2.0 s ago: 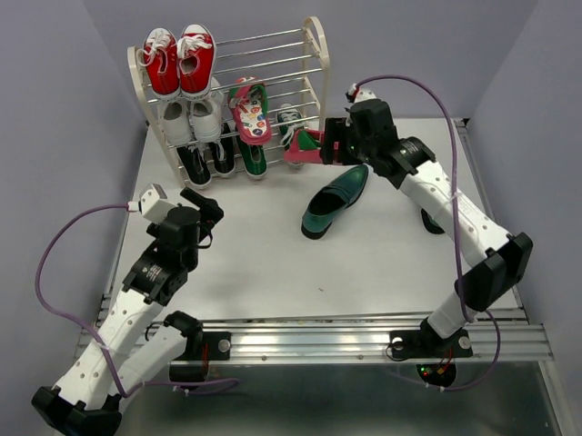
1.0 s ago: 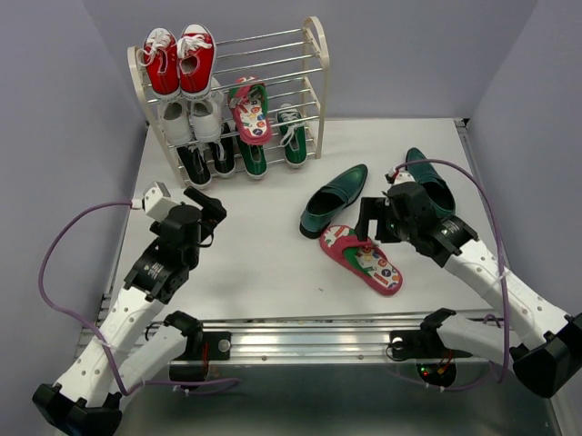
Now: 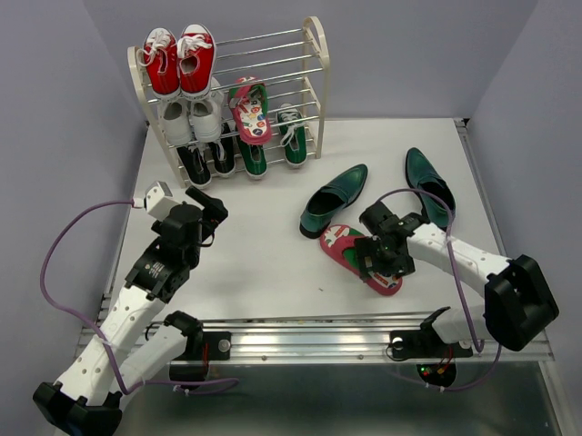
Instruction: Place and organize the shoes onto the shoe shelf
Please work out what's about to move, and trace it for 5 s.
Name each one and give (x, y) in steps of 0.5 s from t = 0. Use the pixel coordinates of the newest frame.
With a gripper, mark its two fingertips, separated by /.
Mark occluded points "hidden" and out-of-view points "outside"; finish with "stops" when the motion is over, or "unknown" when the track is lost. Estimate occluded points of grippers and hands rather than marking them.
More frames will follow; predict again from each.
pink and green sandal: (361, 260) (358, 260) (349, 260) (342, 261) (342, 261) (343, 259) (338, 259) (322, 254) (315, 262) (311, 274) (310, 275)
robot's right gripper: (362, 279)/(394, 277) (348, 286)/(376, 280) (320, 290)/(347, 280) (337, 279)/(367, 275) (344, 288)/(372, 283) (344, 291)/(373, 284) (344, 291)/(368, 283) (332, 269)/(354, 258) (326, 297)/(346, 286) (321, 305)/(343, 289) (318, 305)/(339, 287)

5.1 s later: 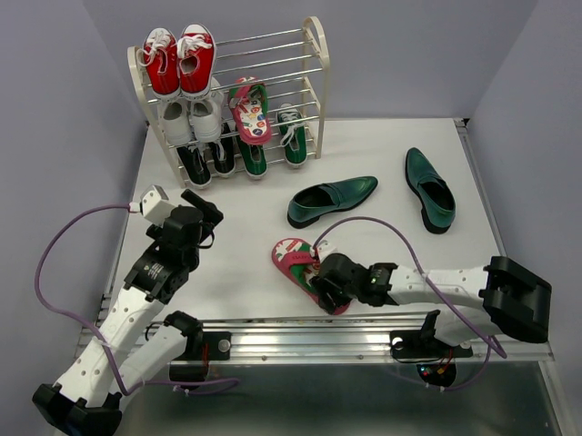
pink and green sandal: (310, 275) (290, 248) (286, 168) (297, 122) (297, 122) (306, 139) (295, 121) (287, 106) (286, 96) stops
robot's left gripper: (188, 227)/(212, 204) (187, 227)/(211, 205) (184, 225)/(208, 203) (182, 220)/(206, 197) (180, 222)/(204, 199) stops
robot's right gripper: (321, 301)/(336, 289) (301, 284)/(319, 265) (290, 207)/(316, 196) (299, 154)/(326, 148) (296, 157)/(322, 151) (305, 171)/(332, 165) (294, 153)/(321, 148) (285, 135)/(311, 130) (287, 128)/(314, 123) (289, 122)/(315, 118) (287, 121)/(312, 117)

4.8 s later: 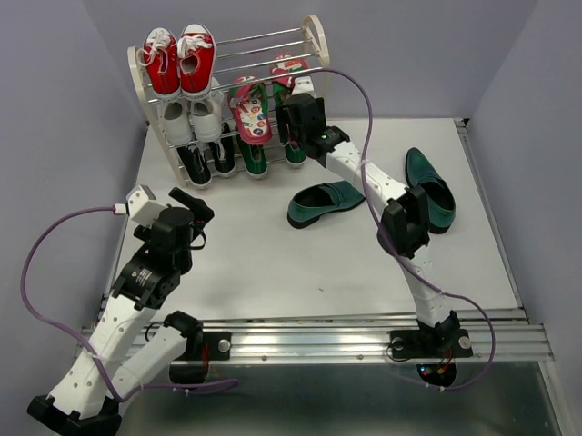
pink and green sandal: (291, 99) (288, 88) (287, 82) (289, 91) stops
green leather loafer: (330, 201) (330, 201) (330, 201) (330, 201) (330, 201) (330, 201) (330, 201) (330, 206) (317, 209) (304, 205) (303, 206)
robot's left gripper: (177, 224)/(201, 201) (176, 224)/(200, 200) (176, 224)/(200, 201) (177, 224)/(202, 201) (223, 211)/(249, 197) (268, 211)/(296, 204) (278, 204)/(305, 198) (289, 208)/(289, 208) (275, 221)/(275, 221) (266, 229)/(289, 212) (266, 220)/(295, 220)
robot's right gripper: (288, 126)/(314, 121) (285, 116)/(311, 112) (281, 110)/(309, 105) (279, 106)/(309, 101) (303, 111)/(337, 106) (353, 189)/(387, 188) (362, 207)/(395, 208) (363, 209)/(397, 210) (353, 216)/(385, 216) (344, 219)/(375, 218) (345, 220)/(376, 218)

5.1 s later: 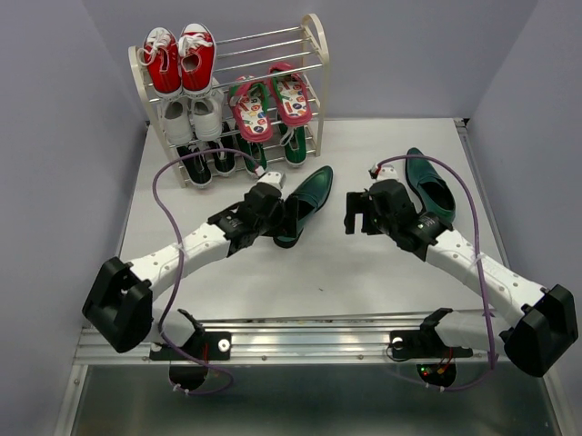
green leather loafer: (303, 206) (303, 206) (303, 207) (310, 184) (299, 97) (263, 44) (242, 41) (238, 44) (242, 43) (247, 51) (247, 52)
robot's left gripper: (268, 222)/(297, 226) (271, 223)/(298, 230) (284, 225)/(286, 225) (286, 212)/(289, 213) (281, 133)/(285, 133) (260, 74)/(265, 73) (242, 66)/(246, 64) (241, 68)/(245, 67) (242, 67)/(246, 65) (232, 63)/(258, 50) (211, 50)/(247, 29)
robot's right gripper: (345, 220)/(376, 218) (345, 221)/(376, 218) (347, 222)/(378, 219) (360, 219)/(393, 219) (367, 214)/(400, 216) (367, 215)/(400, 217) stops

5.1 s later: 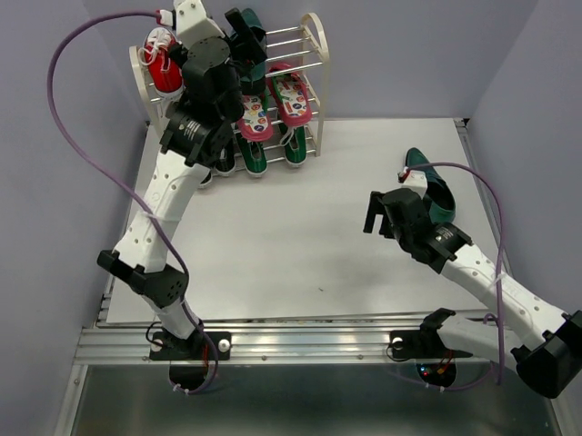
green leather loafer: (430, 190) (430, 190) (430, 190) (430, 190) (426, 188) (408, 180) (388, 168) (356, 132) (323, 69) (290, 45) (288, 39)
robot's left gripper: (211, 51)/(248, 31) (202, 164)/(236, 153) (205, 178)/(238, 166) (208, 176)/(241, 165) (207, 176)/(241, 165) (209, 177)/(243, 166) (208, 180)/(241, 167) (203, 186)/(234, 170) stops
robot's right gripper: (369, 217)/(403, 221) (418, 215)/(449, 228) (429, 216)/(460, 226) (427, 213)/(457, 220) (432, 214)/(449, 217) (433, 207)/(435, 208) (406, 189)/(410, 189) (376, 159)/(379, 158) (352, 91)/(355, 90) (315, 65)/(319, 65) (298, 65)/(302, 64)

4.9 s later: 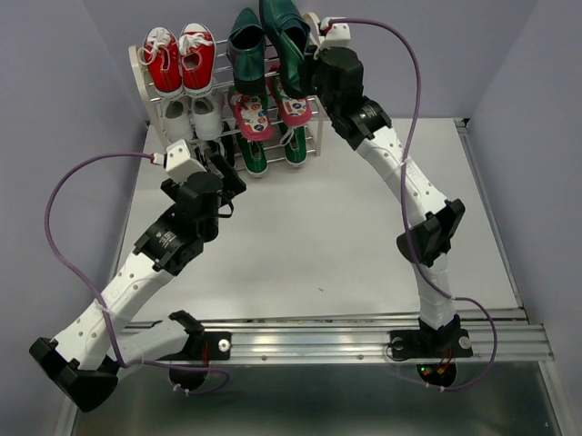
green leather loafer: (287, 40) (292, 29) (289, 32) (286, 36) stops
robot's left gripper: (202, 186)/(233, 169) (203, 186)/(234, 170) (203, 186)/(234, 170) (203, 186)/(234, 170) (203, 180)/(235, 165) (202, 164)/(234, 148) (204, 157)/(237, 143) (206, 117)/(243, 104) (211, 48)/(247, 34) (232, 54)/(249, 46) (233, 51)/(234, 51)
robot's right gripper: (299, 65)/(303, 65) (300, 53)/(305, 53) (293, 52)/(305, 52) (281, 42)/(313, 43) (273, 53)/(308, 47) (292, 63)/(298, 62) (291, 62)/(296, 61) (277, 59)/(300, 56) (269, 66)/(304, 60) (277, 80)/(311, 72) (282, 74)/(318, 65)

